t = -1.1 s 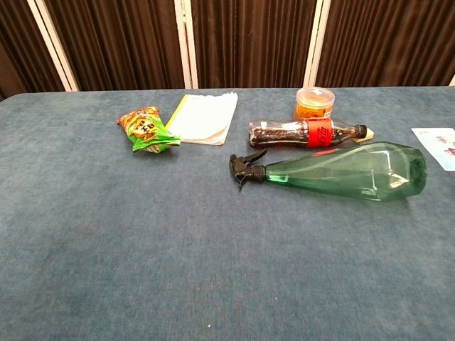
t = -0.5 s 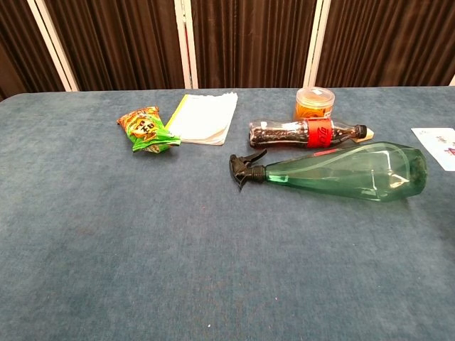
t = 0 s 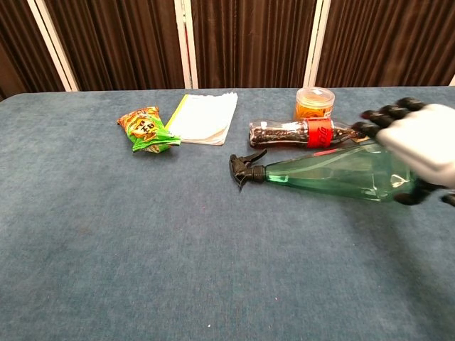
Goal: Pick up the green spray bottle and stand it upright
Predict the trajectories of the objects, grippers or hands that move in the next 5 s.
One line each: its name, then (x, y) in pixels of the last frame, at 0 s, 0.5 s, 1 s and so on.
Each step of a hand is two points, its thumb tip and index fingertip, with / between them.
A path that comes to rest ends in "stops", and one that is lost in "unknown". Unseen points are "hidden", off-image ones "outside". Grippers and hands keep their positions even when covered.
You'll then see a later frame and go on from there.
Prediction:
green spray bottle: (338, 171) (336, 170) (336, 169) (336, 164) (338, 151) (338, 128) (380, 44) (425, 58) (431, 97) (424, 123) (419, 133)
right robot hand: (395, 198)/(353, 128) (353, 202)/(314, 139) (330, 200)/(297, 150) (325, 193)/(295, 149) (333, 178)/(309, 136) (333, 150)/(310, 100) (361, 63)/(370, 16) outside outside (429, 112)/(427, 81) (415, 130)/(411, 98)

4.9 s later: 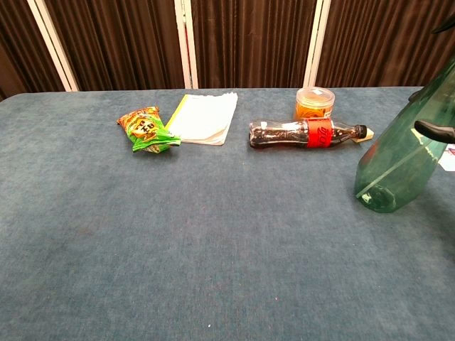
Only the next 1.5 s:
green spray bottle: (419, 133) (417, 135) (404, 122) (405, 124)
right robot hand: (415, 125)/(409, 99) (413, 148)/(418, 91) (409, 161)/(441, 115) (443, 161)/(454, 121)

